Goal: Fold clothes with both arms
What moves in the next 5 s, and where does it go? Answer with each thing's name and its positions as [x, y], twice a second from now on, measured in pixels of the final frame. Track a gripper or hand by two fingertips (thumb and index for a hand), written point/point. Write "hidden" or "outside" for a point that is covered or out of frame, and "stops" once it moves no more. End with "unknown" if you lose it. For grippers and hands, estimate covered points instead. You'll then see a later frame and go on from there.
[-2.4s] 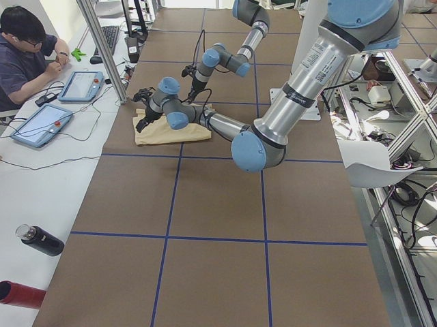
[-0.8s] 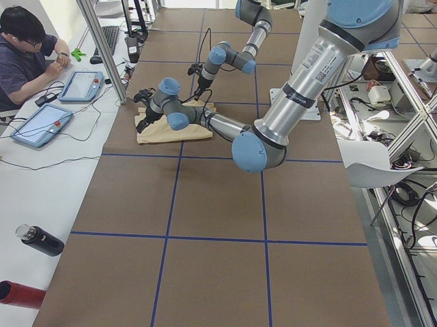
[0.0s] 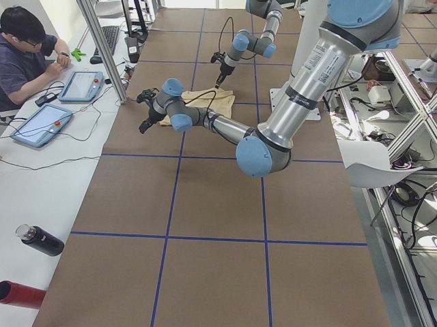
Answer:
robot's left gripper: [142, 132]/[154, 123] [143, 132]/[154, 123] [143, 132]/[155, 123] [143, 132]/[155, 123] [143, 132]/[155, 123] [143, 132]/[155, 123] [144, 132]/[155, 123] [144, 132]/[155, 123] [148, 128]/[158, 118] [190, 117]/[195, 103] [219, 118]/[220, 105]
robot's right gripper: [216, 88]/[217, 88] [218, 89]/[219, 87] [206, 89]/[210, 81] [203, 96]/[208, 85] [206, 101]/[210, 89] [208, 100]/[210, 88] [208, 95]/[208, 82] [211, 79]/[210, 66] [211, 75]/[210, 64] [212, 78]/[214, 71] [214, 76]/[216, 70]

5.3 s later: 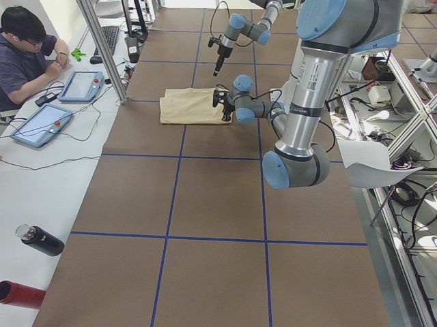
pale yellow garment: [197, 106] [197, 106] [197, 106] [197, 106] [197, 106] [197, 106] [197, 106] [197, 106] [197, 105] [197, 105] [211, 102]
robot's left gripper: [223, 121]/[223, 112] [227, 123]/[227, 116] [229, 124]/[229, 118] [229, 121]/[229, 120] [229, 120]/[229, 120] [229, 119]/[229, 119] [229, 119]/[229, 118] [229, 119]/[229, 119] [229, 118]/[229, 118] [230, 117]/[230, 117] [237, 109]/[237, 108]
robot's right gripper: [214, 76]/[216, 70] [214, 77]/[216, 71] [214, 77]/[216, 71] [216, 79]/[219, 73] [222, 85]/[228, 80] [227, 93]/[234, 88] [226, 98]/[233, 93] [227, 98]/[232, 94] [228, 98]/[230, 96] [227, 96]/[228, 96] [234, 84]/[235, 84]

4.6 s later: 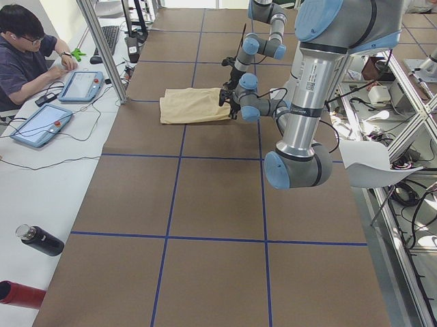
pale yellow garment: [197, 105] [214, 101] [220, 100] [220, 102] [218, 103] [216, 104] stops
human hand on the left: [64, 69]/[68, 71] [65, 68]/[70, 71] [66, 68]/[71, 71] [66, 68]/[71, 70] [66, 68]/[71, 70] [66, 68]/[71, 70] [64, 67]/[69, 70] [59, 64]/[62, 65] [53, 61]/[56, 59] [50, 60]/[52, 57] [48, 59]/[50, 56]
robot's left gripper: [230, 116]/[230, 116] [243, 106]/[243, 106] [259, 95]/[259, 94] [238, 97]/[238, 96] [216, 104]/[216, 104] [210, 110]/[211, 109] [207, 114]/[207, 114] [197, 114]/[201, 105] [187, 113]/[195, 102] [173, 122]/[185, 111] [151, 157]/[168, 145]
robot's right gripper: [227, 95]/[228, 95] [240, 80]/[240, 80] [250, 68]/[251, 68] [231, 73]/[231, 72] [216, 78]/[217, 78] [209, 82]/[210, 82] [203, 84]/[203, 83] [196, 86]/[202, 81] [198, 85]/[206, 79] [198, 50]/[202, 41] [202, 16]/[202, 7]

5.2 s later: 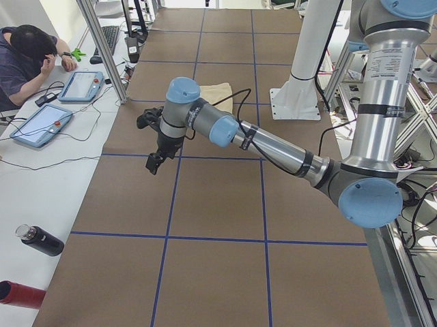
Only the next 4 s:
human hand on the left: [47, 59]/[49, 55] [48, 60]/[50, 56] [46, 59]/[49, 55] [48, 60]/[52, 58] [52, 61]/[56, 61] [56, 62]/[60, 64] [58, 64]/[62, 67] [60, 66]/[64, 69] [61, 67]/[65, 69]
robot's left gripper: [153, 172]/[169, 158] [160, 216]/[175, 197] [187, 233]/[198, 210] [198, 238]/[207, 215] stops
robot's right gripper: [206, 8]/[205, 1] [223, 5]/outside [230, 9]/[228, 3] [234, 12]/[233, 6] stops

